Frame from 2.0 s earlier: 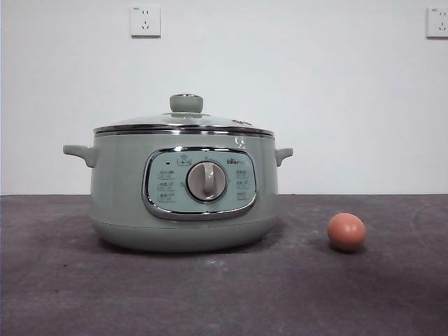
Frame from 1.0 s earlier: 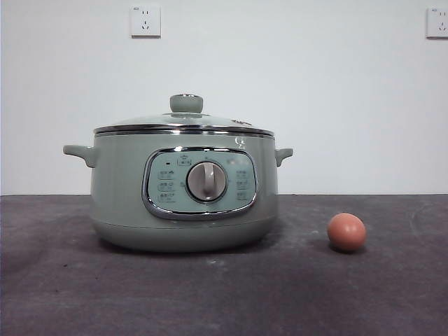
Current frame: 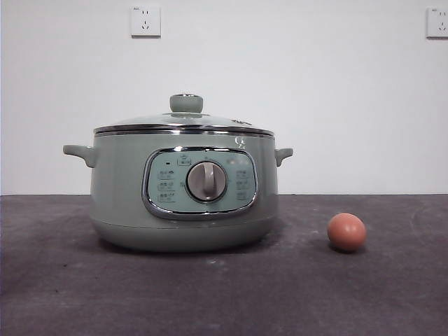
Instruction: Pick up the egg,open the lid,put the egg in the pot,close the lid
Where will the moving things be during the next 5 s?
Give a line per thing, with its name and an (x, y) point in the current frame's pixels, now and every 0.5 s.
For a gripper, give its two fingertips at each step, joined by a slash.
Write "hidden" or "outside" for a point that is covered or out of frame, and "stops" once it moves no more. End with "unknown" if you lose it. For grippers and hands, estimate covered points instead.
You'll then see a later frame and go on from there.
brown egg: (346, 232) (346, 232) (346, 232) (346, 232) (348, 231) (362, 188) (412, 34) (440, 1) (441, 1) (439, 6) (391, 13)
glass pot lid with knob: (184, 118) (184, 118) (184, 118) (184, 118) (184, 118) (184, 118) (184, 118) (184, 118) (184, 118) (182, 113) (139, 41)
left gripper: outside outside outside outside outside outside (59, 52)/(94, 12) (147, 80)/(191, 63) (165, 107)/(201, 101) (168, 105)/(199, 101) (123, 24)/(159, 18)
right gripper: outside (423, 35)/(447, 52) (319, 163)/(389, 181) (312, 224)/(380, 231) (325, 232)/(366, 232) (338, 188)/(381, 188) (375, 42)/(426, 45) outside outside outside (364, 2)/(412, 15)

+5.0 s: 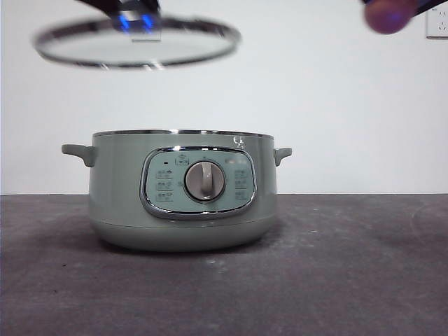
brown egg: (389, 13) (242, 66) hidden hidden hidden hidden hidden hidden hidden hidden hidden
glass pot lid with knob: (137, 38) hidden hidden hidden hidden (123, 42) (177, 100) (187, 113) (184, 118) stops
left gripper: (120, 20)/(157, 14) outside outside outside outside outside (170, 94)/(202, 90) (174, 104)/(205, 100) (171, 111)/(203, 108) (172, 112)/(204, 109) (162, 107)/(207, 100)
right gripper: (364, 2)/(412, 15) (222, 62)/(258, 71) (186, 169)/(219, 173) (184, 154)/(227, 159) (203, 27)/(251, 37) outside outside outside outside outside outside

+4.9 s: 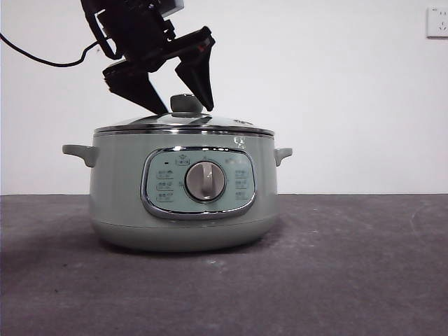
left gripper: (167, 115)/(211, 111) (130, 49)/(180, 27) outside outside outside outside outside outside outside outside outside

